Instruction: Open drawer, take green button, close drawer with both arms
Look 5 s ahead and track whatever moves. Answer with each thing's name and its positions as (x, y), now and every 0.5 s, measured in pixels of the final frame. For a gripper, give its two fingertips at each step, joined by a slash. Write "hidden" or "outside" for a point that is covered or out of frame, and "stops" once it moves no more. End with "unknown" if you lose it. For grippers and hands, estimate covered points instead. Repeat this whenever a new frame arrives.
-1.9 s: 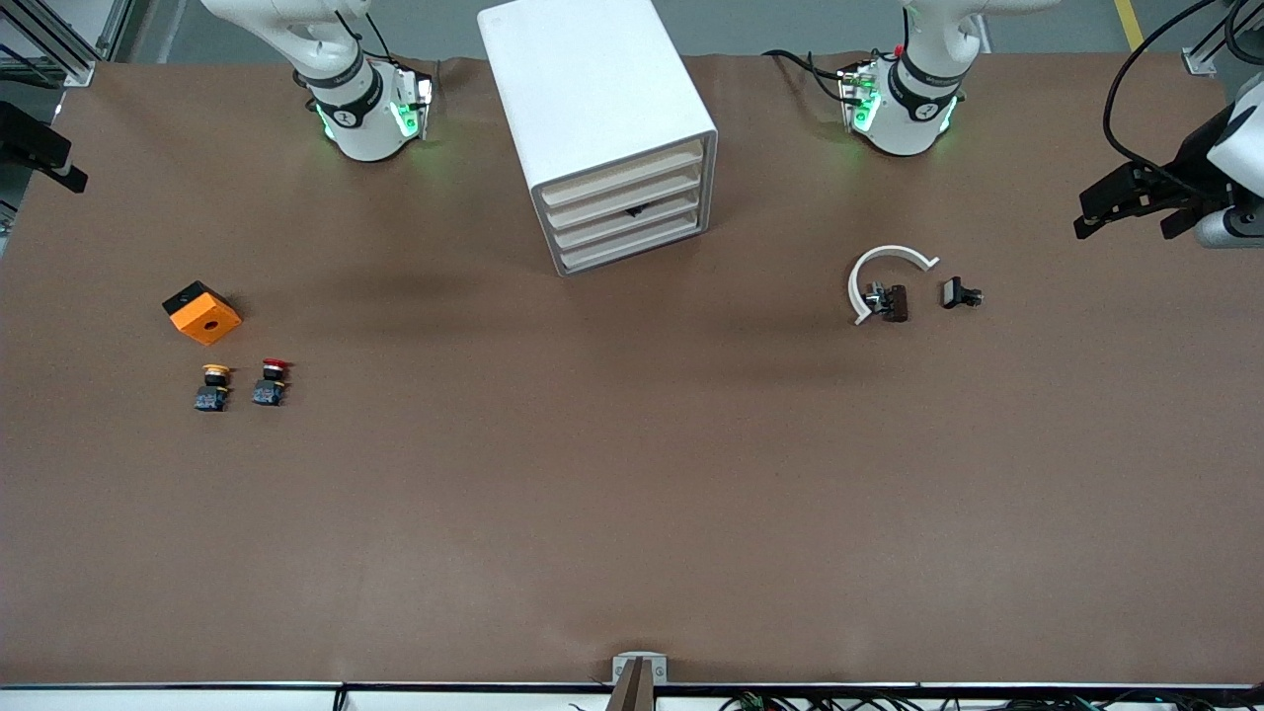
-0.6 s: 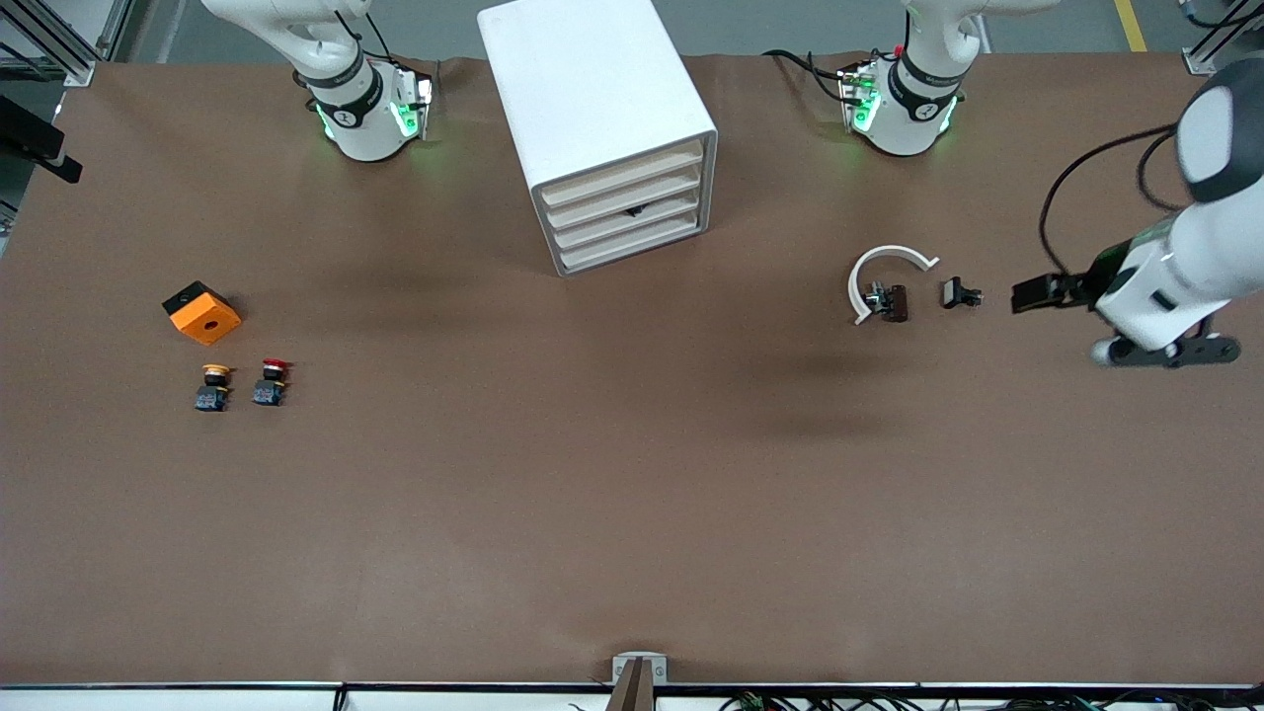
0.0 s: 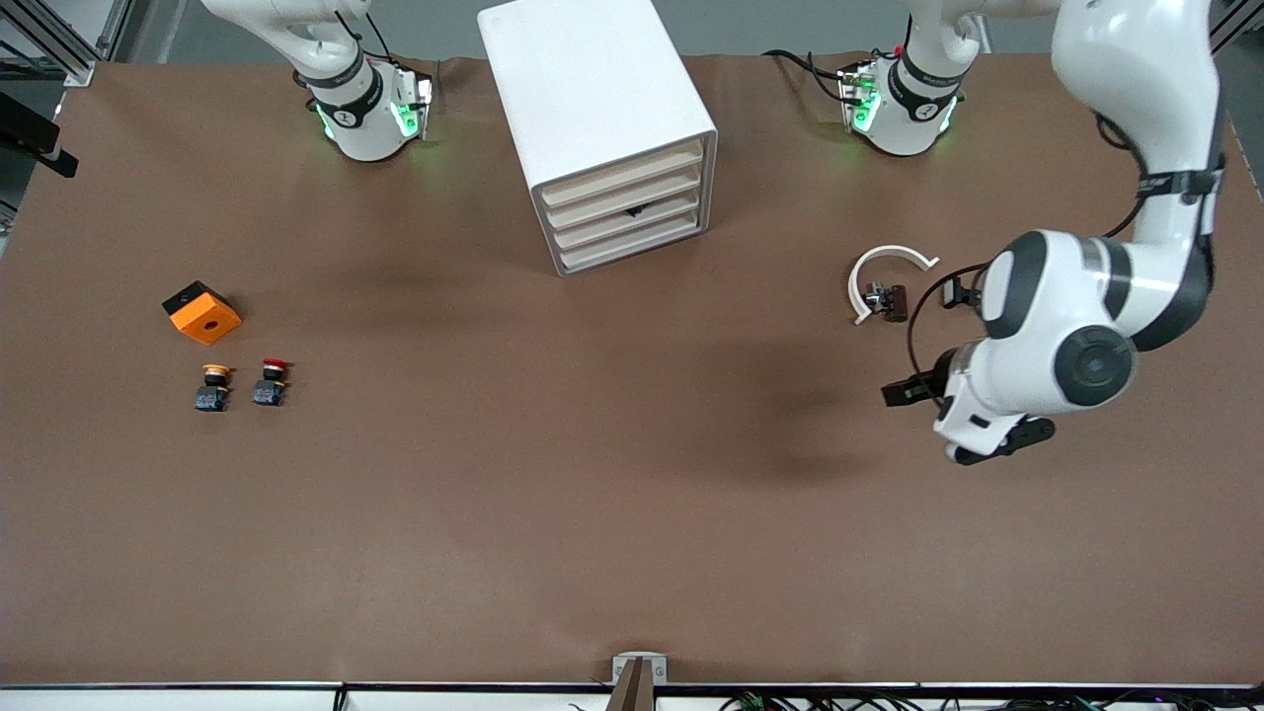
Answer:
robot's left gripper: (892, 392)/(948, 372) (808, 412)/(847, 371) (733, 400)/(753, 349) (698, 348)/(707, 300) (692, 296)/(700, 255) (690, 258)/(695, 235) (691, 236)/(695, 215) (680, 223)/(684, 203) (682, 200)/(685, 188) stops
robot's right gripper: outside/(75, 172) (34, 240)/(110, 243) (44, 297)/(114, 303) (74, 329)/(139, 335) (120, 324)/(176, 336) (226, 313)/(281, 340) (351, 300)/(395, 341) (335, 256)/(381, 299) (418, 242)/(461, 288) (508, 240)/(547, 287) (555, 243)/(593, 287)

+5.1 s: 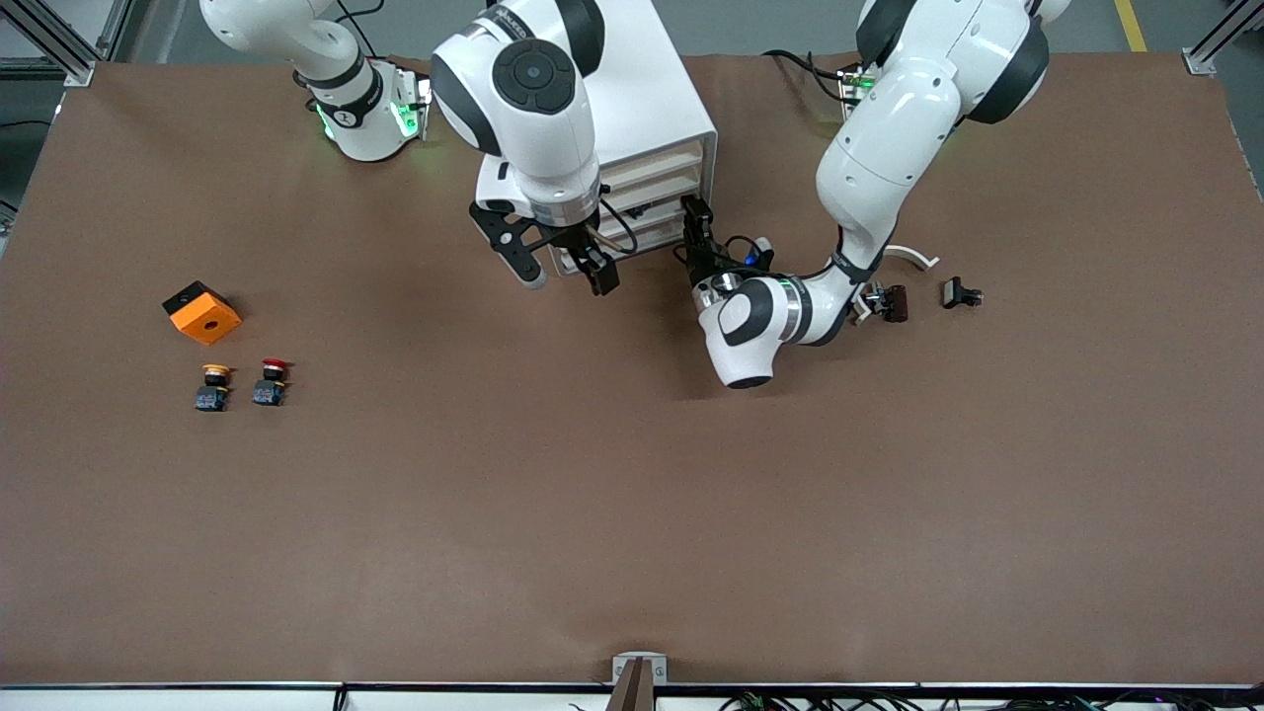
white drawer: (616, 184) (623, 204) (629, 224) (636, 244) stops
green button: (634, 211) hidden hidden hidden hidden hidden (667, 271) (667, 279) (666, 286) (621, 297) (461, 313)
robot's left gripper: (684, 198)/(685, 194) (704, 239)/(705, 235) (712, 254)/(713, 250) (711, 262)/(712, 255) (714, 290)/(722, 257) (728, 326)/(740, 281) (752, 361)/(777, 315) (768, 415)/(800, 372) (776, 460)/(812, 420) (783, 462)/(828, 432) (759, 451)/(807, 425)
robot's right gripper: (560, 244)/(598, 288) (593, 249)/(631, 290) (619, 255)/(658, 292) (642, 260)/(683, 294) (646, 259)/(686, 291) (646, 258)/(686, 290) (647, 257)/(686, 288) (658, 268)/(676, 282) (650, 274)/(668, 290) (594, 295)/(615, 313) (447, 306)/(473, 323)

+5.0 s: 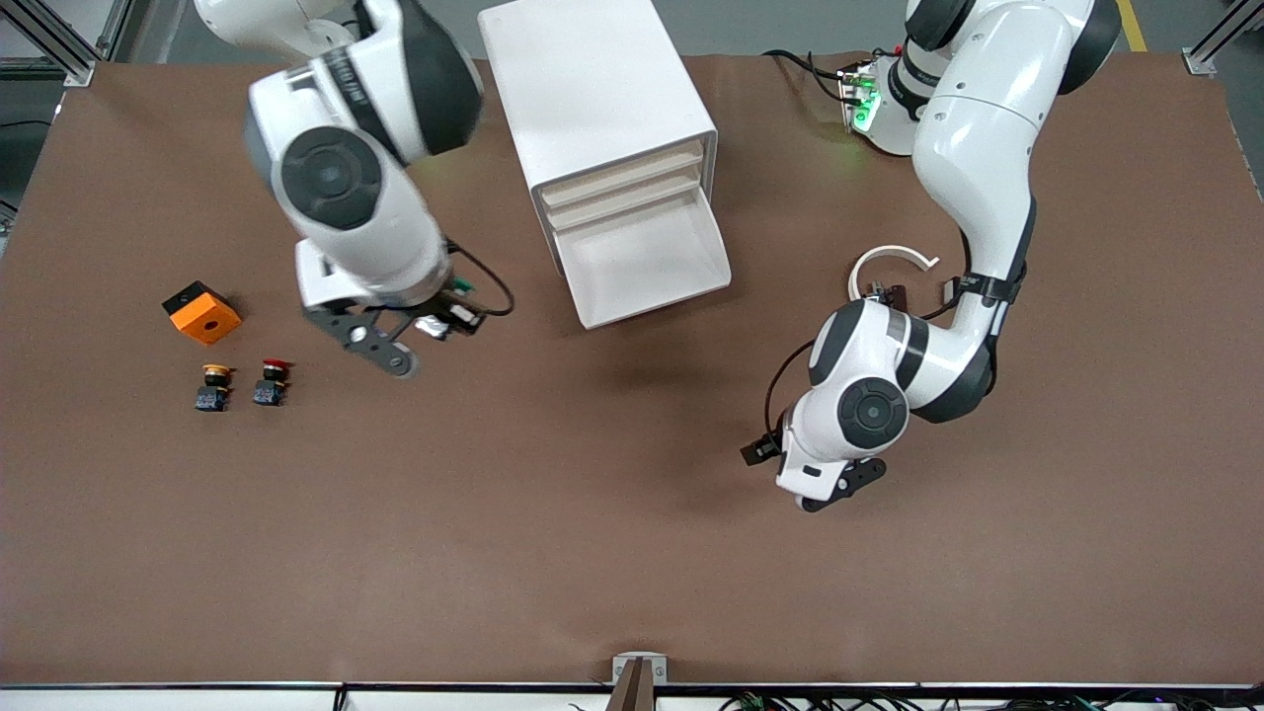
white drawer: (638, 251) (638, 251) (638, 251) (638, 251) (635, 243) (627, 219) (620, 195) (616, 182) stops
green button: (448, 314) (325, 341) (321, 358) (317, 374) (321, 391) (320, 394) (316, 389) (317, 380) (318, 371) stops
robot's left gripper: (756, 449)/(804, 424) (718, 430)/(769, 409) (670, 382)/(722, 368) (651, 343)/(701, 330) (636, 316)/(685, 302) (614, 292)/(660, 274) (599, 271)/(643, 250) (594, 257)/(636, 233) (595, 257)/(636, 232) (625, 341)/(669, 312) (733, 418)/(777, 382)
robot's right gripper: (434, 307)/(461, 323) (315, 344)/(345, 352) (299, 364)/(327, 368) (304, 383)/(328, 386) (314, 396)/(337, 399) (305, 399)/(327, 402) (304, 394)/(326, 397) (306, 386)/(327, 389) (307, 377)/(329, 380) (299, 371)/(331, 376) (254, 354)/(307, 362)

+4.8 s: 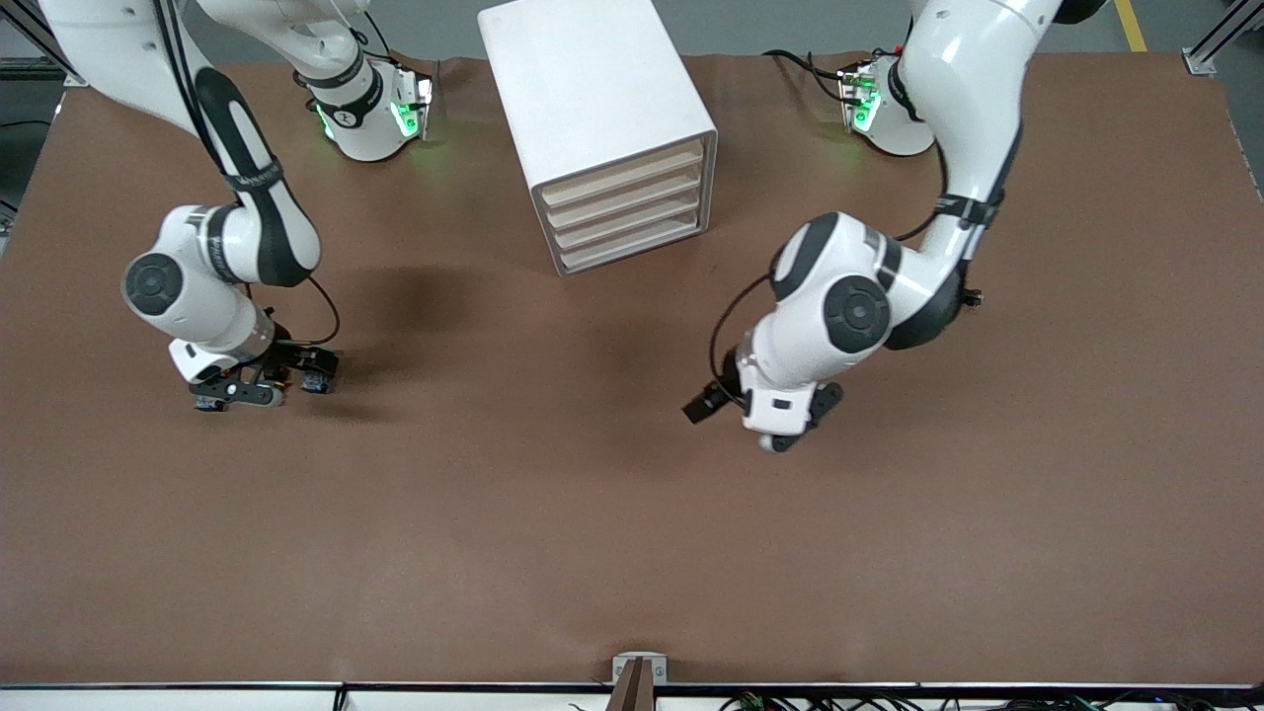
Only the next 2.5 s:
robot's left gripper: (689, 407)/(731, 371) (799, 408)/(851, 377) (918, 361)/(981, 344) (1032, 271)/(1101, 268) (1054, 258)/(1128, 259) (1080, 253)/(1160, 253)
robot's right gripper: (279, 365)/(328, 372) (191, 324)/(253, 334) (118, 274)/(191, 286) (109, 277)/(183, 289) (107, 279)/(181, 290) (77, 269)/(153, 279)

